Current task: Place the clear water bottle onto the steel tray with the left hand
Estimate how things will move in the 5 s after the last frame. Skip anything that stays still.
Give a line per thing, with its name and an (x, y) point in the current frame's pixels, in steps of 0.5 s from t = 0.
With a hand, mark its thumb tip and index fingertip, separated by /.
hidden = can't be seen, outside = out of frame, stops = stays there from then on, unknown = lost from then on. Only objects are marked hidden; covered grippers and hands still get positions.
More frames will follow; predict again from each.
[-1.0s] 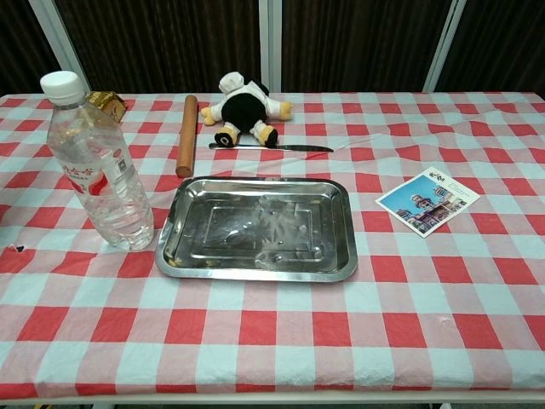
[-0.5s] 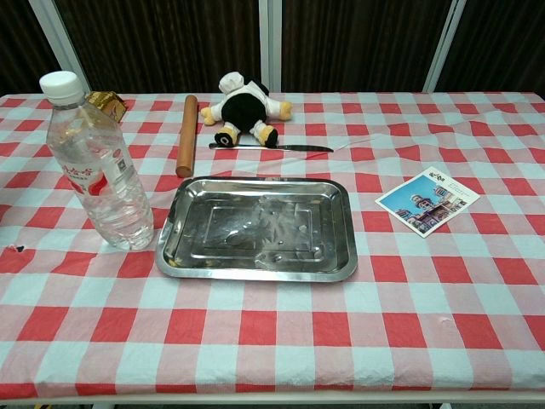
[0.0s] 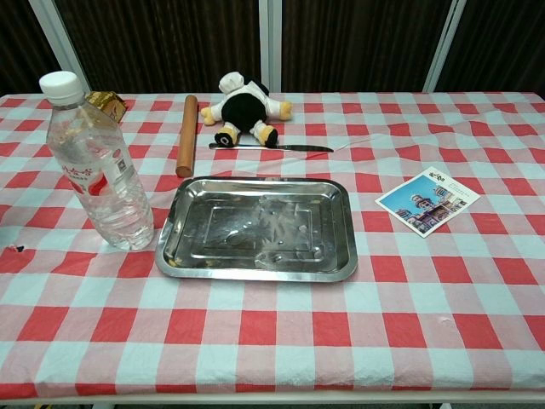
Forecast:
clear water bottle: (100, 167) (100, 167) (100, 167) (95, 169) (93, 170) (100, 84) (85, 83) (90, 34) (118, 15) (90, 27) (78, 39)
left robot hand: outside (43, 175)/(61, 101) (106, 158)/(118, 87) (112, 159)/(133, 133) (118, 156)/(118, 136) (122, 55)/(118, 26) (110, 77)/(108, 53) outside outside outside outside

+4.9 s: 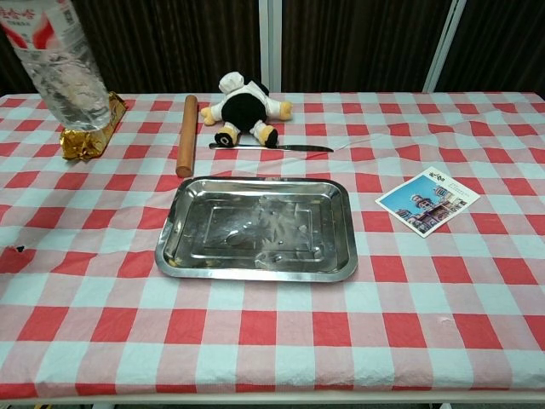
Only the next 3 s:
clear water bottle: (46, 30) (197, 78) (216, 131) (215, 161) (210, 167) (207, 172) (204, 177)
left robot hand: outside (220, 12)/(211, 5) (250, 109)/(244, 83) (250, 150)/(246, 122) (245, 153)/(250, 111) (244, 111)/(249, 63) (245, 14)/(243, 0)

